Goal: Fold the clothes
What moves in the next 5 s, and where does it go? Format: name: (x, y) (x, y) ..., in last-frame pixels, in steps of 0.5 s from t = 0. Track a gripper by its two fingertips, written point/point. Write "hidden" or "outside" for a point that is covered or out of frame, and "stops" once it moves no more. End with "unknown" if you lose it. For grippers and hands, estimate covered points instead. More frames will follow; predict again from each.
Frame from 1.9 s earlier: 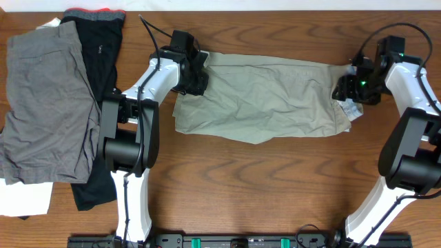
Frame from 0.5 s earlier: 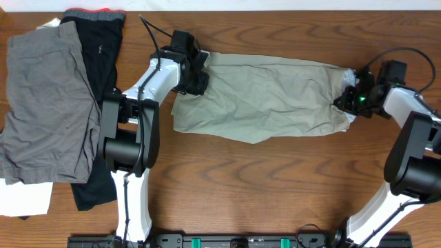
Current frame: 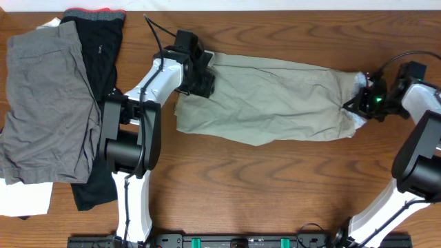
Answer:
khaki shorts: (269, 100) (278, 94) (259, 89) (235, 85) (224, 85) (216, 84) (214, 84) (196, 85) stops
robot's left gripper: (200, 87)/(214, 91) (188, 89)/(201, 92) (193, 90)/(195, 90) (194, 89)/(194, 89) (194, 89)/(194, 89) (179, 88)/(195, 90) (140, 65)/(170, 64) (111, 66)/(142, 60) (111, 65)/(142, 59) (119, 66)/(149, 61) (125, 66)/(155, 61)
robot's right gripper: (348, 106)/(348, 106) (359, 85)/(359, 85) (278, 70)/(279, 69) (268, 66)/(268, 66) (213, 71)/(214, 71) (204, 70)/(204, 70) (204, 69)/(205, 69) (165, 87)/(186, 77) (188, 77)/(215, 64) (214, 73)/(239, 63) (222, 75)/(239, 72)

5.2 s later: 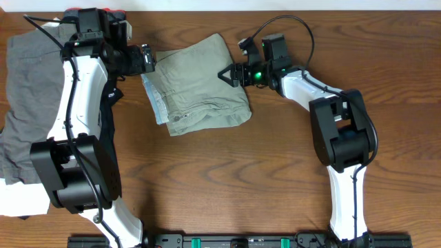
khaki shorts: (197, 88) (198, 87) (268, 79) (346, 69) (391, 66) (396, 59) (392, 47) (386, 43) stops
robot's left gripper: (125, 66)/(155, 61) (125, 66)/(155, 61) (125, 66)/(155, 62) (126, 67)/(156, 62) (126, 67)/(156, 62) (126, 64)/(156, 59) (134, 62)/(164, 58) (134, 58)/(164, 55) stops
robot's right gripper: (219, 74)/(231, 72) (224, 70)/(224, 70) (287, 67)/(287, 67) (381, 84)/(381, 84) (418, 103)/(418, 103) (431, 86)/(431, 86) (403, 74)/(403, 74) (396, 74)/(396, 74) (395, 65)/(399, 69) (387, 61)/(405, 83) (400, 25)/(435, 39)

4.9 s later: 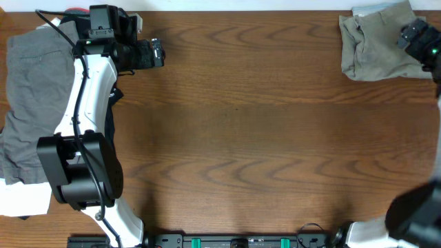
robot's left gripper: (135, 56)/(165, 54) (119, 50)/(156, 49) (108, 46)/(149, 48) (109, 52)/(150, 53) (104, 68)/(148, 73) (118, 122)/(158, 127) (120, 140)/(156, 140) (114, 143)/(152, 142) stops
robot's right gripper: (402, 26)/(434, 43) (402, 52)/outside (401, 77)/outside (392, 91)/outside (391, 92)/outside (392, 92)/outside (392, 92)/outside (392, 92)/outside (392, 92)/outside (392, 92)/outside (385, 91)/(435, 94)

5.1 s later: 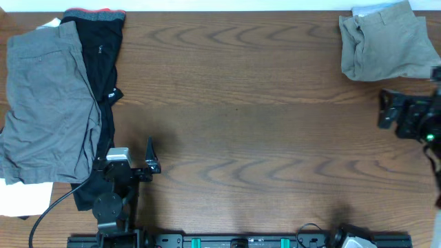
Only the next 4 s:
robot's right gripper: (377, 89)/(428, 89) (326, 114)/(368, 101) (311, 139)/(350, 128) (319, 140)/(358, 135) stops

